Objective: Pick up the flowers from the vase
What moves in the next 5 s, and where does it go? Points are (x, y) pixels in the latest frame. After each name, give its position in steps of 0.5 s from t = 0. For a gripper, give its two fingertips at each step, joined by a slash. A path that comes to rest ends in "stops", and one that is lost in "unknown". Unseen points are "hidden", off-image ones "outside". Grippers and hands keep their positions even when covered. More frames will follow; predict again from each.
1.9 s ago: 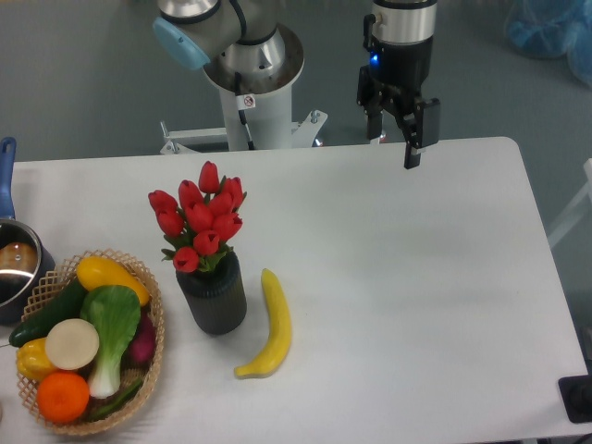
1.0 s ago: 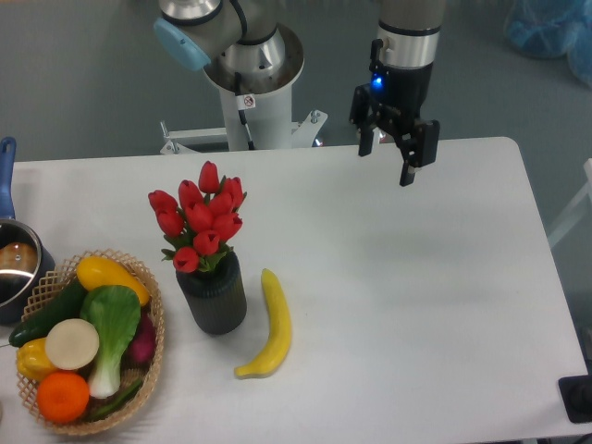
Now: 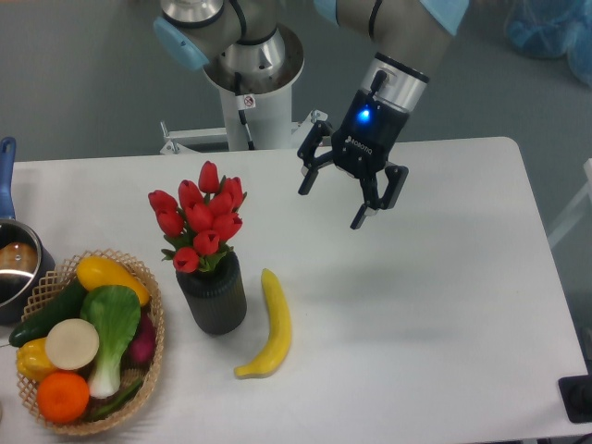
red tulip bouquet: (201, 227) (201, 227) (201, 227) (201, 227) (200, 227) (200, 227) (198, 227) (192, 227) (188, 227) stops
gripper: (353, 227)/(305, 196) (339, 237)/(293, 204) (341, 258)/(297, 223) (329, 275)/(293, 239) (288, 275)/(256, 237) (269, 271)/(237, 231) (239, 273)/(210, 230) (230, 273)/(203, 230) (225, 273)/(198, 230) (222, 269)/(197, 226) (198, 267)/(176, 223)

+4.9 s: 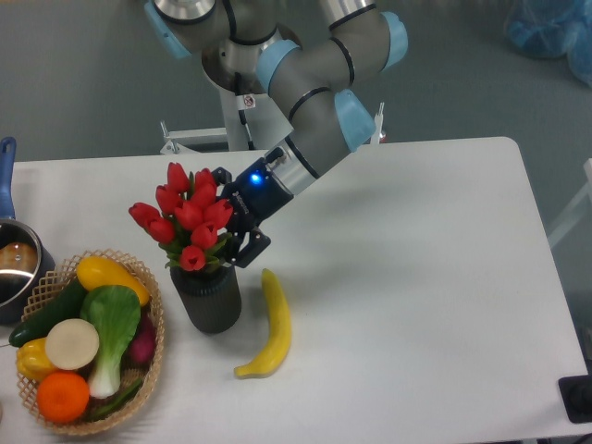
red tulip bouquet: (188, 226) (181, 227) (179, 224) (174, 220) (172, 218) (176, 212) (181, 202) (190, 188) (201, 172) (216, 152) (240, 137)
gripper: (204, 268)/(181, 223) (193, 268)/(171, 223) (191, 265)/(173, 230) (188, 260)/(174, 232) (185, 256)/(174, 235) (184, 254)/(172, 232) (191, 246)/(174, 222) (201, 232)/(181, 207) (208, 219)/(186, 192) (214, 200)/(190, 170) (236, 189)/(210, 158)

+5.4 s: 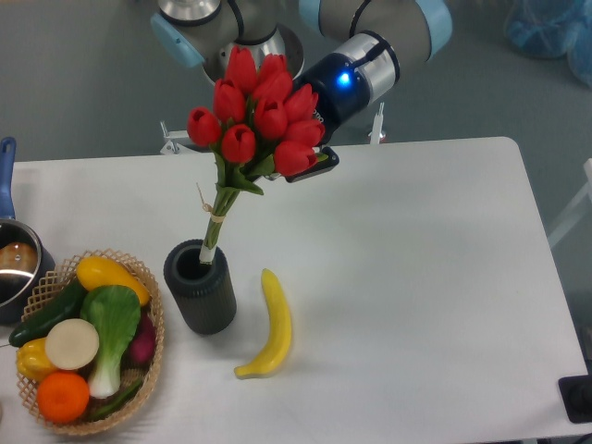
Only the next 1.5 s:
red tulip bouquet: (254, 129) (296, 145) (309, 169) (316, 182)
gripper: (246, 183)/(220, 150) (294, 197)/(265, 166) (321, 228)/(291, 205) (322, 228)/(291, 205)

